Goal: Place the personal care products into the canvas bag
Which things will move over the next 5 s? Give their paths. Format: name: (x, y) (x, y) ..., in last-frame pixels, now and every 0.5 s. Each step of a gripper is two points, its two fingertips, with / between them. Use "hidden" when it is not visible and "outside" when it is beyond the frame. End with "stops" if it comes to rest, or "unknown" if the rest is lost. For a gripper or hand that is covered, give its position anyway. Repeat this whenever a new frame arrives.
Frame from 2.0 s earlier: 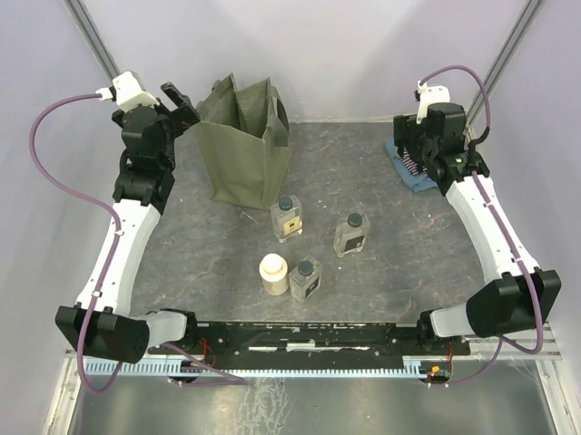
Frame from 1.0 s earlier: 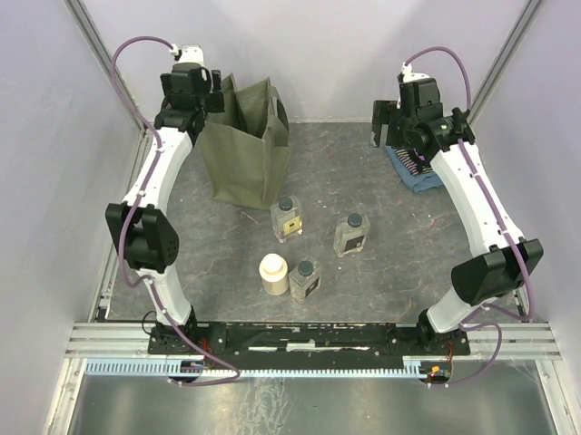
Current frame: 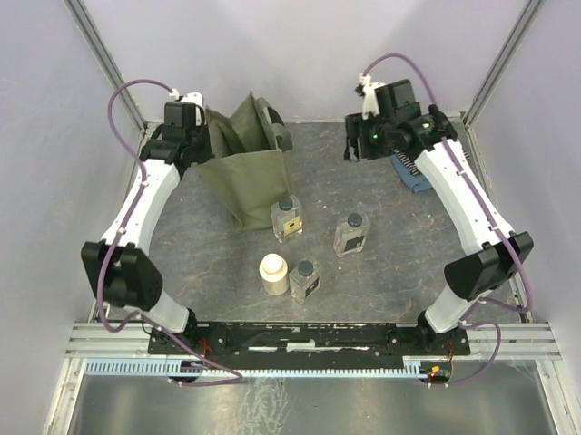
olive green canvas bag: (246, 163) (235, 176) (229, 178) (223, 179) (223, 179) (223, 180) (223, 182) (242, 181) (260, 182) (270, 184) (270, 193)
clear bottle with yellow label: (287, 219) (287, 219) (287, 219) (287, 219) (287, 219) (288, 219) (298, 182) hidden hidden (261, 155) (261, 177)
robot's left gripper: (208, 151)/(208, 151) (191, 160)/(191, 160) (179, 167)/(179, 167) (171, 171)/(171, 171) (171, 171)/(171, 171) (171, 172)/(171, 172) (179, 176)/(179, 176) (208, 175)/(208, 175) (242, 179)/(242, 179) (244, 177)/(244, 177) (235, 180)/(235, 180)
robot's right gripper: (344, 157)/(365, 153) (300, 214)/(324, 198) (281, 209)/(307, 194) (273, 215)/(299, 200) (274, 220)/(299, 204) (277, 220)/(298, 206) (287, 189)/(310, 172) (274, 121)/(303, 100) (252, 128)/(277, 104) (255, 151)/(277, 129) (248, 171)/(267, 152)

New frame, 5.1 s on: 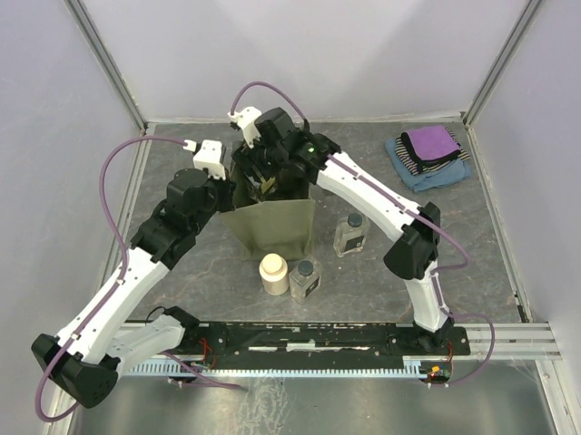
clear bottle with yellow label: (261, 181) (275, 185) (272, 186) hidden hidden hidden (277, 192) stops
robot's right gripper: (248, 175)/(268, 156) (267, 184)/(286, 168) (259, 183)/(277, 168) (255, 199)/(268, 179) (257, 205)/(269, 184) (259, 180)/(279, 156) (298, 135)/(332, 114) (349, 206)/(383, 194) (339, 228)/(370, 216) (338, 230)/(368, 218) (340, 235)/(364, 224)

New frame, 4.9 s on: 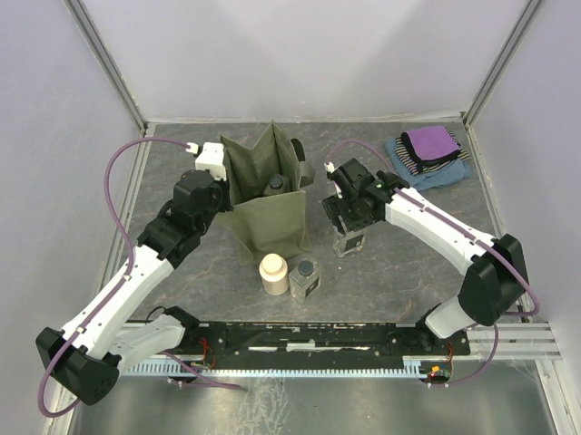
clear bottle with dark label: (350, 235) (353, 209) (317, 139) (274, 155) (264, 151) (273, 177) (279, 186) hidden hidden hidden (273, 192)
robot's right gripper: (340, 235)/(364, 224) (344, 207)/(370, 194) (312, 131)/(340, 114) (272, 153)/(293, 130) (261, 142)/(279, 116) (267, 171)/(285, 150) (275, 187)/(295, 168) (272, 195)/(291, 177) (270, 202)/(288, 184) (269, 203)/(287, 185) (264, 181)/(287, 160)

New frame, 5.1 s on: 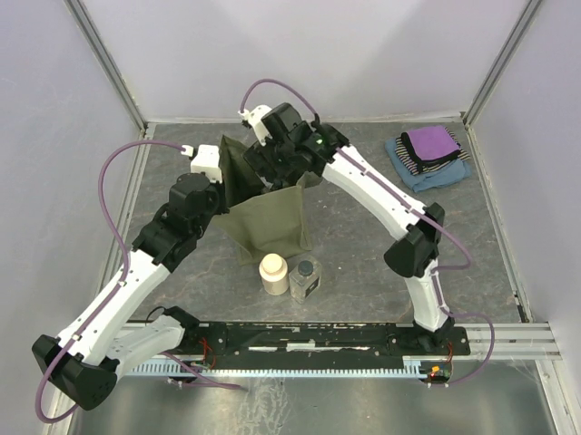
clear bottle with dark label: (305, 280) (305, 280) (305, 280) (305, 280) (305, 280) (304, 281) (303, 282) hidden hidden hidden (274, 201)
robot's right gripper: (264, 177)/(288, 156) (302, 168)/(331, 143) (307, 241)/(331, 218) (302, 282)/(324, 256) (291, 279)/(312, 254) (293, 288)/(311, 264) (302, 286)/(320, 262) (324, 197)/(354, 174) (278, 150)/(306, 124) (255, 174)/(279, 150) (265, 204)/(289, 185)

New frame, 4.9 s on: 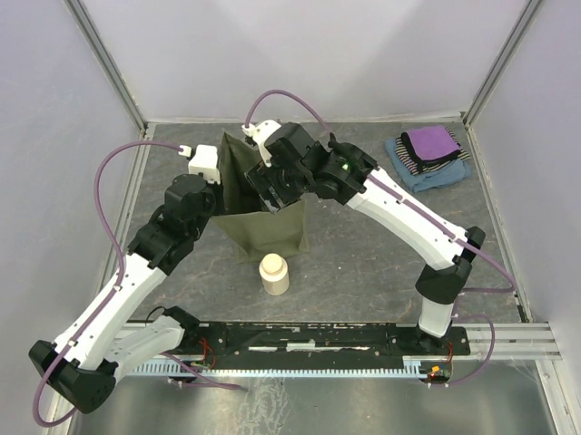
robot's right gripper: (265, 200)/(289, 180) (264, 209)/(286, 190) (265, 223)/(285, 206) (268, 228)/(288, 211) (267, 206)/(293, 185) (287, 205)/(316, 178) (283, 257)/(307, 228) (260, 274)/(282, 245) (260, 287)/(280, 260) (254, 282)/(275, 255) (273, 289)/(292, 263)

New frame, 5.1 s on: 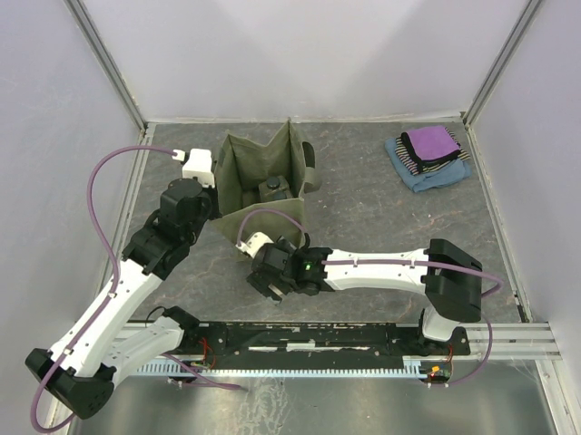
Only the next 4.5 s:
cream plastic bottle: (274, 274) (274, 274) (274, 274) (280, 275) (293, 267) (277, 218) (261, 170) (250, 188) hidden hidden
robot's right gripper: (272, 290)/(292, 264) (266, 289)/(285, 264) (265, 287)/(284, 264) (266, 282)/(282, 263) (287, 271)/(306, 250) (294, 186)/(321, 163) (253, 167)/(274, 147) (244, 199)/(262, 182) (236, 216)/(252, 198) (242, 227)/(258, 208)

